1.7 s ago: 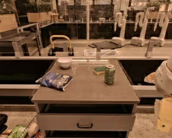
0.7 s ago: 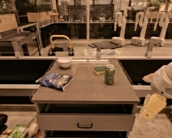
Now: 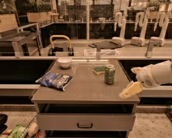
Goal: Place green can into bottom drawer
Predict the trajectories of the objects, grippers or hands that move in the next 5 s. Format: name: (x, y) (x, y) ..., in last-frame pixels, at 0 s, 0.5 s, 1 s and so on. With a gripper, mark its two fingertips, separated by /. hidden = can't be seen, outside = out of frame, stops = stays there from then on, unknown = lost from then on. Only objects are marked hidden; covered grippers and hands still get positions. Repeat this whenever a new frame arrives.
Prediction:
green can: (110, 74) (110, 74) (110, 74) (110, 74) (110, 74) (110, 74) (111, 74) (114, 74) (123, 75) (131, 82) (131, 99)
robot gripper: (121, 96)/(132, 70) (116, 90)/(129, 69) (111, 84)/(127, 68) (107, 79)/(123, 67) (104, 76)/(117, 66) (103, 73)/(112, 66) (105, 73)/(111, 69) (109, 74)/(114, 70) (118, 77)/(123, 69) (125, 85)/(131, 74) (123, 103)/(132, 89)

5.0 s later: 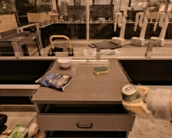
green can: (131, 99) (125, 108) (119, 118) (111, 133) hidden hidden hidden hidden hidden hidden hidden
robot gripper: (123, 103)/(132, 89) (117, 113)/(126, 98) (112, 122)/(121, 108) (105, 135)/(113, 123) outside outside outside outside outside outside outside

